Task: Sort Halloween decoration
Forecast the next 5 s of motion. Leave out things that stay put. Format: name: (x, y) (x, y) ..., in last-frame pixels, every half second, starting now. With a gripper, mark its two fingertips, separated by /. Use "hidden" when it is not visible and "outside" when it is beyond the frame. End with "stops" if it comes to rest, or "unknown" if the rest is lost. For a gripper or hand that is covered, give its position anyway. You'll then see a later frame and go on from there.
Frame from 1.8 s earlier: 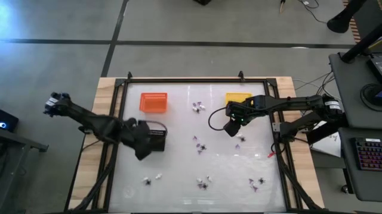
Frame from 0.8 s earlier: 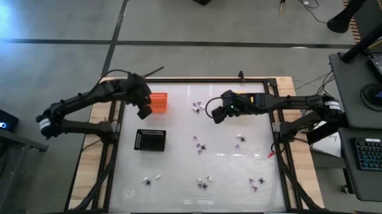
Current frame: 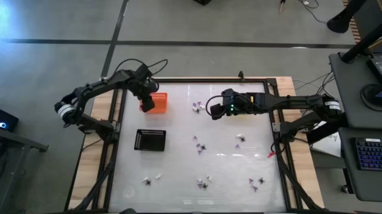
robot's left gripper: (153, 103)/(153, 103) (152, 100)/(153, 103) (149, 104)/(150, 107) (149, 108)/(149, 111) (148, 110)/(149, 112) (146, 110)/(147, 113) (146, 110)/(147, 113) (146, 110)/(146, 113) (146, 110)/(146, 113) (146, 111)/(146, 113) (143, 113)/(144, 115)
robot's right gripper: (212, 109)/(216, 108) (212, 110)/(216, 107) (214, 104)/(218, 102) (215, 107)/(220, 104) (212, 123)/(216, 121) (204, 138)/(208, 136) (202, 147)/(206, 145) (202, 147)/(206, 144) (201, 147)/(205, 145) (203, 146)/(204, 146) (202, 145)/(202, 145)

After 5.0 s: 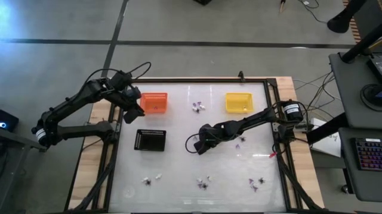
robot's right gripper: (202, 145)/(202, 145) (195, 142)/(195, 142) (180, 130)/(180, 130) (166, 135)/(166, 135) (159, 137)/(159, 137) (155, 132)/(155, 132) (154, 132)/(155, 132) (161, 130)/(163, 128) (191, 128)/(193, 126) (204, 134)/(207, 131) (216, 136)/(217, 135)

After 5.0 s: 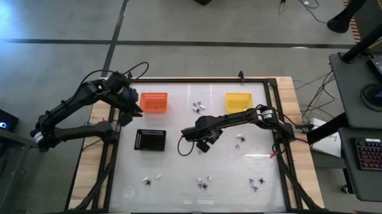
robot's left gripper: (142, 113)/(142, 116) (143, 112)/(143, 115) (143, 111)/(143, 114) (143, 111)/(143, 114) (143, 112)/(143, 115) (143, 112)/(143, 115) (143, 111)/(143, 115) (143, 111)/(143, 115) (147, 107)/(147, 110) (147, 100)/(148, 103) (147, 100)/(148, 103)
robot's right gripper: (216, 136)/(217, 135) (201, 141)/(202, 140) (197, 139)/(198, 137) (196, 142)/(199, 139) (196, 143)/(200, 140) (197, 144)/(200, 142) (198, 144)/(199, 144) (194, 144)/(194, 144) (178, 123)/(178, 123) (169, 102)/(169, 102) (163, 100)/(163, 100)

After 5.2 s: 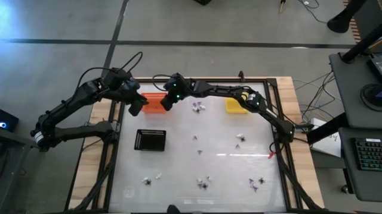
robot's left gripper: (147, 100)/(148, 103) (148, 101)/(149, 103) (149, 103)/(151, 105) (148, 107)/(149, 110) (146, 110)/(146, 113) stops
robot's right gripper: (161, 101)/(161, 101) (159, 98)/(160, 98) (170, 94)/(171, 92) (192, 101)/(193, 99) (199, 105)/(201, 102) (200, 107)/(203, 103) (203, 108)/(205, 105) (207, 107)/(207, 107) (217, 93)/(217, 93) (236, 93)/(236, 93) (239, 97)/(239, 96)

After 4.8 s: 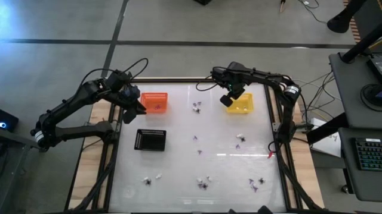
robot's left gripper: (145, 110)/(146, 113) (144, 113)/(144, 116) (140, 126)/(140, 129) (138, 140)/(137, 143) (138, 158)/(137, 161) (140, 160)/(140, 164) (142, 171)/(143, 174) (142, 180)/(143, 184) (150, 186)/(149, 191) (147, 184)/(146, 188) (149, 181)/(149, 185)
robot's right gripper: (238, 97)/(238, 96) (239, 95)/(240, 94) (239, 93)/(239, 93) (236, 100)/(236, 100) (233, 107)/(233, 107) (232, 111)/(232, 111) (231, 114)/(232, 113) (231, 118)/(231, 117) (232, 121)/(232, 121) stops

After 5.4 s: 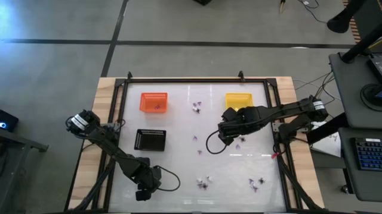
robot's left gripper: (146, 182)/(146, 186) (149, 181)/(149, 185) (149, 180)/(149, 181) (150, 181)/(150, 181) (150, 174)/(150, 174) (145, 152)/(145, 152) (146, 135)/(146, 135) (145, 137)/(145, 137) (144, 139)/(144, 140) (146, 136)/(147, 139) (149, 124)/(150, 128)

